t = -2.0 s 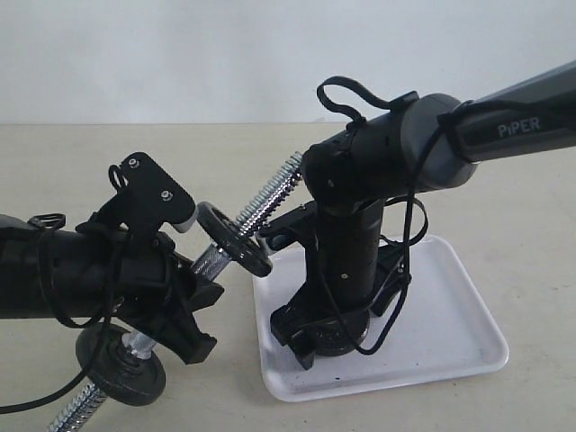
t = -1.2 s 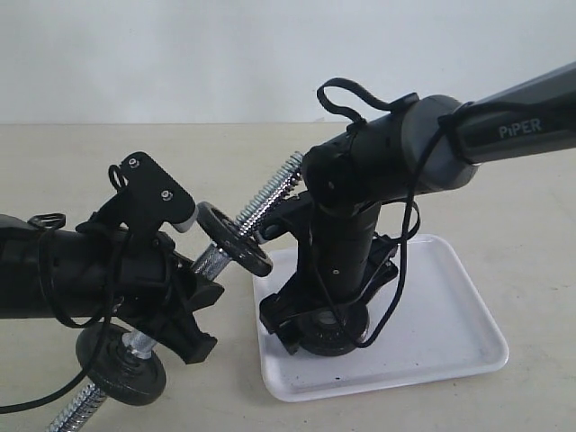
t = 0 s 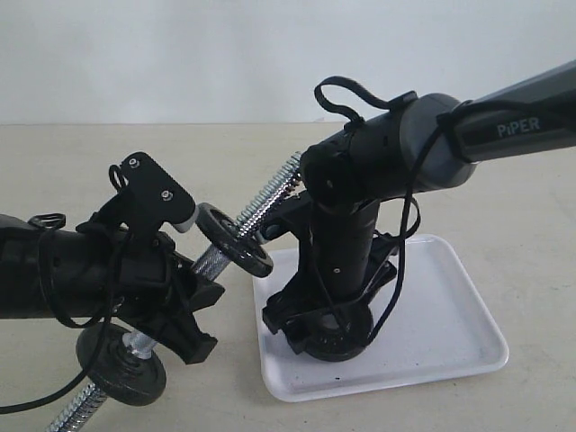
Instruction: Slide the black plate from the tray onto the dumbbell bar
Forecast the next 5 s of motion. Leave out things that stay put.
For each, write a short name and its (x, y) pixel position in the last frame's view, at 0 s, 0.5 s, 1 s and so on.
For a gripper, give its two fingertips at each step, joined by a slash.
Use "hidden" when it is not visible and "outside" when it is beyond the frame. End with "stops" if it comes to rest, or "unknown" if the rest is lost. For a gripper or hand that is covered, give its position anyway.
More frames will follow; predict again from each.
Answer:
black weight plate: (337, 330) (349, 339) (368, 301) (408, 253) (421, 224) (402, 203) (376, 175) (363, 164) (361, 166) (349, 154) (345, 150)
chrome dumbbell bar with plates: (178, 301) (178, 300) (179, 300) (180, 301) (188, 308) (195, 313) (197, 316) (196, 314) (193, 307) (195, 305) (200, 309)
robot's left gripper: (207, 272)/(222, 288) (206, 271)/(221, 288) (203, 270)/(219, 285) (207, 274)/(223, 290) (217, 279)/(231, 296) (229, 289)/(242, 309) (230, 290)/(242, 311) (232, 292)/(243, 313) (230, 276)/(243, 297) (229, 274)/(241, 296) (235, 277)/(246, 300)
robot's right gripper: (303, 357)/(361, 314) (316, 362)/(373, 316) (326, 318)/(382, 267) (370, 268)/(433, 223) (369, 234)/(433, 211) (368, 208)/(427, 196) (336, 178)/(392, 175) (326, 167)/(380, 170) (325, 166)/(379, 170) (314, 153)/(365, 159) (305, 141)/(356, 150)

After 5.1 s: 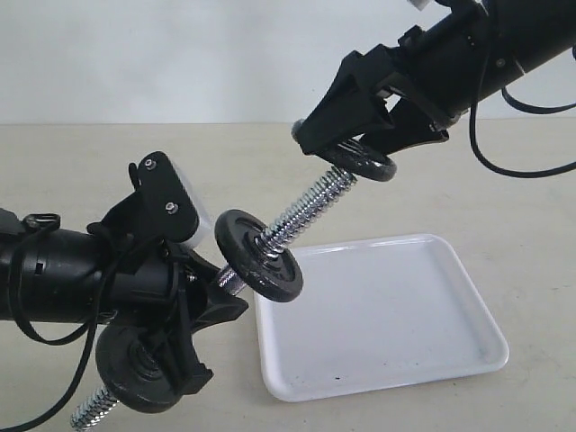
black weight plate: (345, 150) (343, 153) (344, 141) (345, 133) (339, 121) (332, 106) (320, 120) (301, 141) (296, 146) (290, 148) (276, 172)
chrome dumbbell bar with plates: (201, 311) (200, 308) (193, 297) (189, 291) (198, 285) (209, 279) (207, 276) (208, 275) (207, 275) (204, 273) (202, 277)
robot's left gripper: (236, 278)/(247, 301) (234, 275)/(245, 298) (230, 272)/(242, 294) (218, 260)/(232, 280) (228, 250)/(242, 270) (237, 248)/(251, 268) (235, 246)/(250, 265) (235, 243)/(250, 262) (237, 244)/(251, 263) (231, 241)/(247, 258) (229, 234)/(245, 251)
robot's right gripper: (305, 143)/(356, 153) (304, 146)/(354, 158) (304, 143)/(354, 155) (306, 123)/(356, 135) (305, 115)/(356, 127) (294, 91)/(345, 109) (288, 100)/(339, 118) (255, 135)/(310, 145) (260, 146)/(315, 152) (255, 131)/(315, 137) (254, 119)/(315, 126)

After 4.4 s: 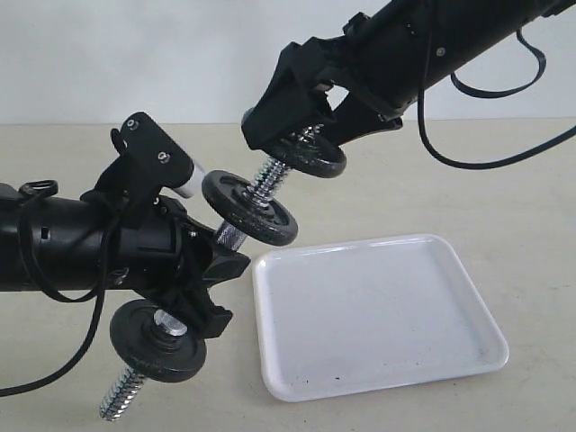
black weight plate: (293, 143) (279, 167) (264, 191) (243, 205) (214, 204) (186, 203) (186, 221) (182, 252) (183, 265) (191, 267) (192, 266)
chrome dumbbell bar with plates: (204, 273) (202, 276) (200, 280) (189, 282) (164, 283) (138, 284) (135, 297) (130, 319) (137, 330) (155, 336) (168, 339)
robot's left gripper: (232, 241)/(248, 259) (230, 235)/(246, 251) (225, 244)/(241, 261) (219, 244)/(236, 260) (177, 248)/(196, 260) (154, 243)/(174, 254) (157, 267)/(177, 278) (144, 282)/(164, 291) (143, 307)/(164, 315) (174, 319)/(195, 321) (172, 321)/(194, 318)
robot's right gripper: (257, 133)/(316, 139) (254, 121)/(315, 128) (266, 98)/(338, 102) (280, 109)/(353, 110) (333, 150)/(410, 135) (340, 173)/(419, 162) (348, 242)/(426, 229) (356, 293)/(433, 277) (353, 297)/(430, 283) (344, 303)/(420, 290) (350, 329)/(424, 312)

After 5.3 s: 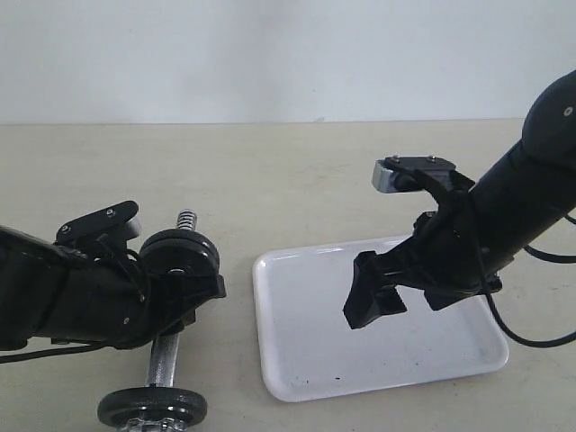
black weight plate: (181, 260) (184, 259) (205, 260) (230, 263) (227, 262) (222, 261) (218, 260) stops
chrome dumbbell bar with plates: (167, 336) (172, 334) (184, 336) (202, 338) (200, 336) (196, 334) (191, 332) stops
robot's left gripper: (172, 322)/(194, 316) (174, 321)/(196, 314) (185, 320)/(214, 316) (174, 310)/(225, 295) (171, 308)/(218, 289) (132, 162)/(169, 148) outside outside outside outside outside
robot's right gripper: (348, 322)/(422, 307) (340, 315)/(415, 303) (337, 310)/(412, 299) (336, 309)/(411, 299) (337, 310)/(411, 299) (374, 298)/(378, 298) (357, 225)/(357, 225) outside stops

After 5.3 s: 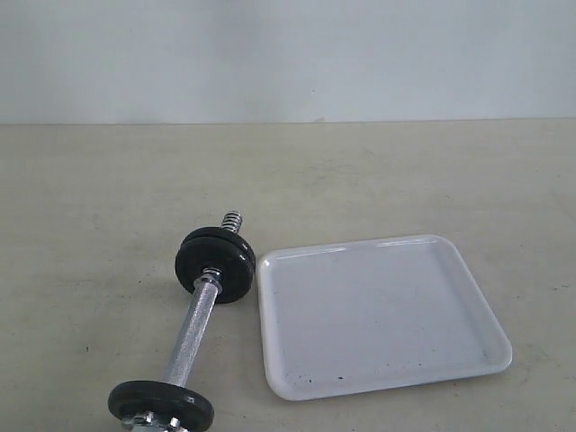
robot's right gripper: outside outside outside outside (573, 311)/(574, 310) (562, 325)/(563, 325) outside outside outside outside outside

